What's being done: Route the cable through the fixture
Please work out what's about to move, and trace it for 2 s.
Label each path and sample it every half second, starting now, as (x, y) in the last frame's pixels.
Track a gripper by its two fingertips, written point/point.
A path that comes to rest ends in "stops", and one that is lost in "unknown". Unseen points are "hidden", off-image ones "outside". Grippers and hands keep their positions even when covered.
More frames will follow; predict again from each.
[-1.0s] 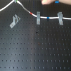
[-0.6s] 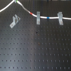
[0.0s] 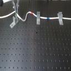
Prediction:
robot gripper: (16, 15)/(18, 14) (15, 15)/(17, 14) (13, 14)/(15, 13) (13, 15)/(15, 14) (13, 15)/(15, 14)

